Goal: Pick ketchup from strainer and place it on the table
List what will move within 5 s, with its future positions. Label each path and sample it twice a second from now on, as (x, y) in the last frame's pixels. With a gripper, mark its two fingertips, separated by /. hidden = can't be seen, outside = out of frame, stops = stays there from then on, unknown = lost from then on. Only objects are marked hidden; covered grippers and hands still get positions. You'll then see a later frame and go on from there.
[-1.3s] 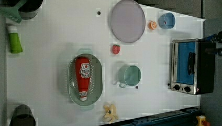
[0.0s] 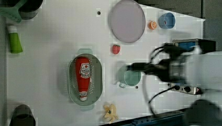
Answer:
red ketchup bottle: (83, 77) (83, 77) (83, 77) (83, 77) (82, 77) (88, 75) (111, 67) (141, 54) (158, 47) (151, 56) (144, 65)
black robot gripper: (126, 68)/(131, 68) (92, 80)/(98, 80) (81, 80)/(89, 80) (77, 80)/(88, 80) (75, 80)/(86, 80) (82, 79)/(92, 80) (105, 70)/(114, 71) (134, 54)/(144, 57) (153, 46)/(162, 51) (147, 55)/(155, 60) (141, 63)/(148, 69)

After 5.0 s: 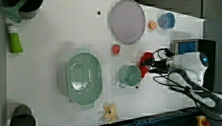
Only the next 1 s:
black robot gripper: (140, 64)/(148, 70) (169, 62)/(175, 66) (198, 60)/(202, 62)

